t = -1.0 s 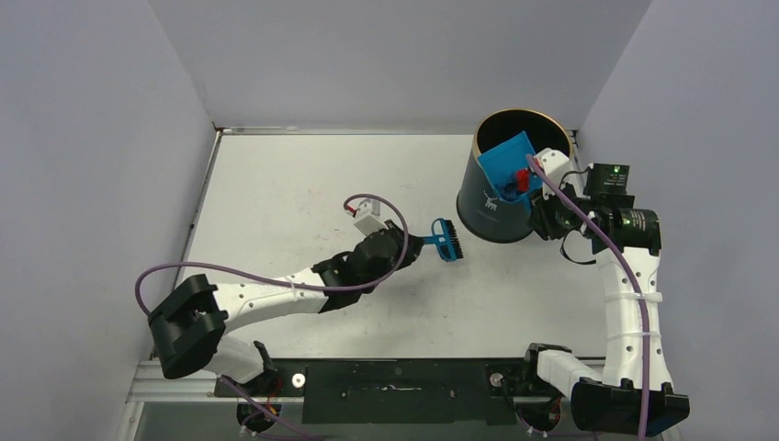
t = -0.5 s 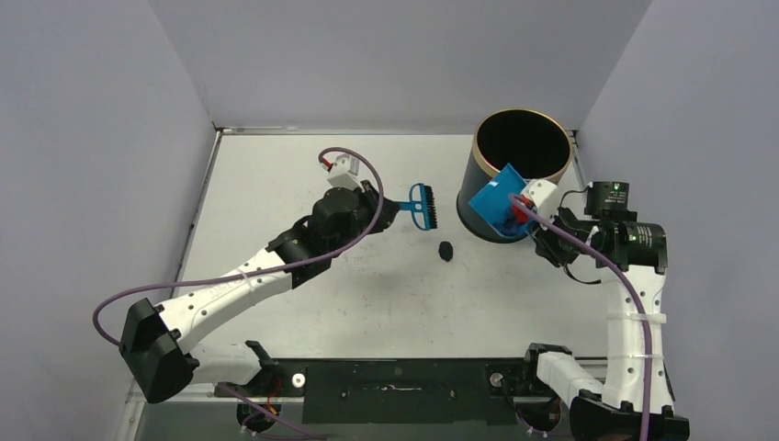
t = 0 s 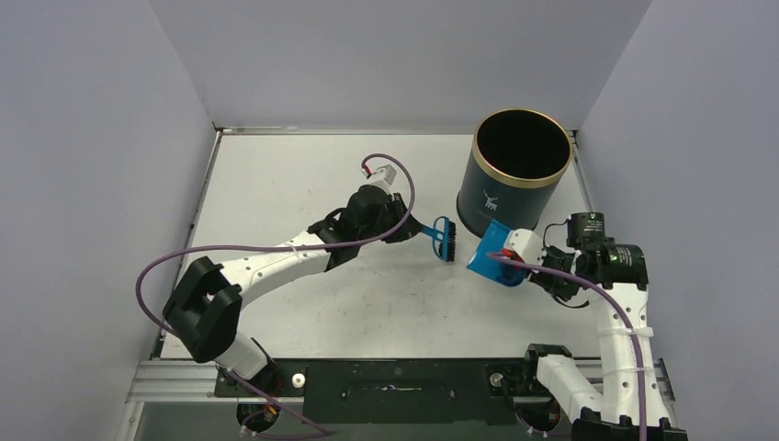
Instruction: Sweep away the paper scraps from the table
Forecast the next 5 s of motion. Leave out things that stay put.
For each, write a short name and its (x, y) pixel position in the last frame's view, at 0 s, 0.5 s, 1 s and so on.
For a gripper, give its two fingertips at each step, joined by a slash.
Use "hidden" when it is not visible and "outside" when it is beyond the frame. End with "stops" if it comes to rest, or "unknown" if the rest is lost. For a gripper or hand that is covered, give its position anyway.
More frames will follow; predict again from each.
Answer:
blue hand brush: (437, 236) (442, 235) (398, 223) (372, 218) (377, 225) (386, 234) (405, 241) (405, 229) (382, 200) (369, 197) (369, 203)
blue dustpan: (502, 257) (500, 272) (476, 278) (457, 282) (445, 281) (433, 280) (431, 281) (432, 271) (433, 250) (428, 214) (445, 154)
black crumpled paper scrap: hidden (444, 251) (420, 253) (404, 255) (404, 255) (404, 255) (421, 274) (429, 276) (429, 259) (423, 222) (440, 164)
robot's left gripper: (419, 227)/(422, 226) (424, 224)/(427, 223) (372, 223)/(375, 222) (335, 206)/(339, 207) (342, 220)/(345, 221) (375, 218)/(378, 218) (393, 233)/(395, 233) (384, 215)/(386, 214) (349, 192)/(349, 191) (339, 194)/(340, 192) (340, 198)/(340, 196)
robot's right gripper: (547, 288)/(551, 279) (549, 296)/(551, 288) (521, 298)/(522, 290) (496, 295)/(497, 287) (484, 293)/(486, 286) (479, 290)/(481, 283) (477, 293)/(479, 286) (476, 289)/(478, 281) (477, 278)/(480, 271) (468, 246)/(471, 238) (483, 190)/(488, 182)

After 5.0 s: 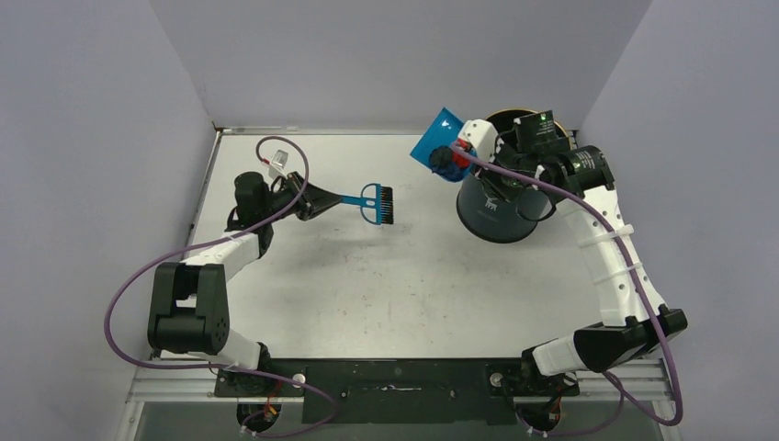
blue hand brush: (369, 203) (378, 216) (385, 224) (386, 225) (387, 226) (386, 231) (387, 244) (380, 251) (369, 258) (365, 262) (364, 263)
blue dustpan: (447, 149) (492, 134) (543, 122) (561, 125) (559, 118) (527, 146) (487, 219) (459, 265) (458, 271) stops
black crumpled paper scrap: (442, 158) (485, 144) hidden hidden hidden hidden hidden hidden hidden hidden hidden
robot's left gripper: (340, 199)/(341, 197) (351, 206)/(352, 205) (359, 212)/(360, 211) (360, 213)/(362, 212) (360, 213)/(362, 212) (360, 215)/(361, 214) (361, 221)/(363, 220) (356, 239)/(358, 237) (344, 248)/(346, 246) (328, 253)/(343, 247) (319, 226)/(351, 226)
robot's right gripper: (486, 188)/(491, 180) (533, 178)/(539, 172) (590, 163)/(596, 155) (594, 150)/(596, 140) (610, 146)/(615, 137) (553, 185)/(559, 178) (507, 289)/(509, 282) (497, 291)/(501, 285) (495, 300)/(502, 288) (485, 297)/(501, 266) (466, 254)/(494, 231)

